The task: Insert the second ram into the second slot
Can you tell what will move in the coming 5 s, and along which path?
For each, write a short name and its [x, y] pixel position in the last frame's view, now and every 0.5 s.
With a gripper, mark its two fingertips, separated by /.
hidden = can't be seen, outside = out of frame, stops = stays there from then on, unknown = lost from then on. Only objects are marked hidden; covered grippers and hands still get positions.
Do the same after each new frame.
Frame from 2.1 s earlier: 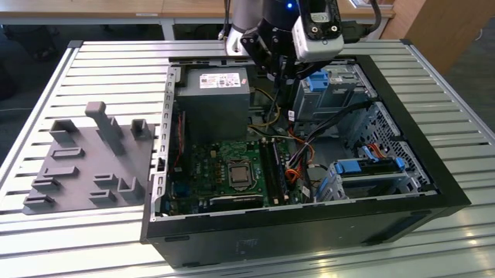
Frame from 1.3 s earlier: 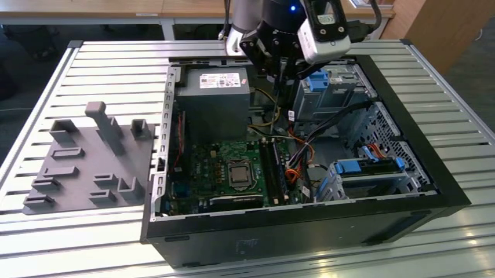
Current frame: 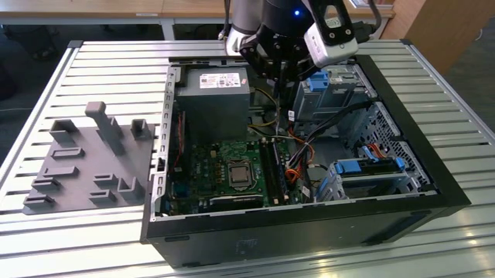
RAM stick: [280, 103] [280, 106] [280, 109] [280, 112] [280, 115] [279, 118] [279, 121] [279, 125] [278, 129] [277, 133] [277, 137]
gripper: [281, 96]/[279, 95] [280, 98]/[278, 97] [280, 100]/[278, 100] [279, 102]/[277, 102] [279, 103]/[277, 103] [278, 106]/[276, 106] [278, 107]/[276, 107] [278, 110]/[276, 110] [277, 114]/[275, 114] [276, 117]/[274, 117] [275, 121]/[273, 121]

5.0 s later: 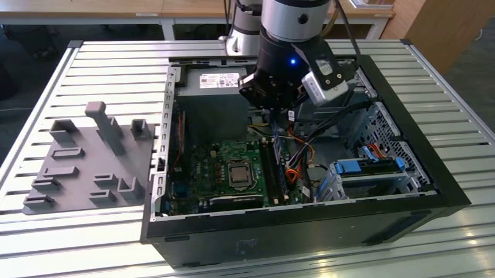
RAM stick: [277, 137] [276, 140] [276, 142] [276, 144] [275, 147] [274, 149] [274, 151] [274, 152] [273, 154] stops
gripper: [275, 121]/[273, 121] [275, 123]/[273, 123] [274, 125]/[272, 125] [274, 127]/[272, 127] [273, 129]/[271, 130] [272, 132]/[270, 132] [272, 133]/[270, 133] [272, 135]/[270, 135] [271, 136]/[269, 136] [271, 138]/[269, 139] [271, 141]/[269, 141]

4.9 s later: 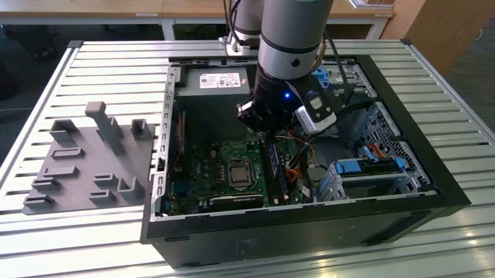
RAM stick: [273, 157] [273, 159] [274, 161] [274, 162] [273, 164] [273, 164] [272, 165] stops
gripper: [271, 140]/[269, 140] [271, 143]/[270, 143] [272, 146]/[270, 146] [272, 148]/[270, 148] [271, 150]/[270, 150] [271, 151]/[269, 151] [271, 152]/[269, 153] [270, 155]/[269, 155] stops

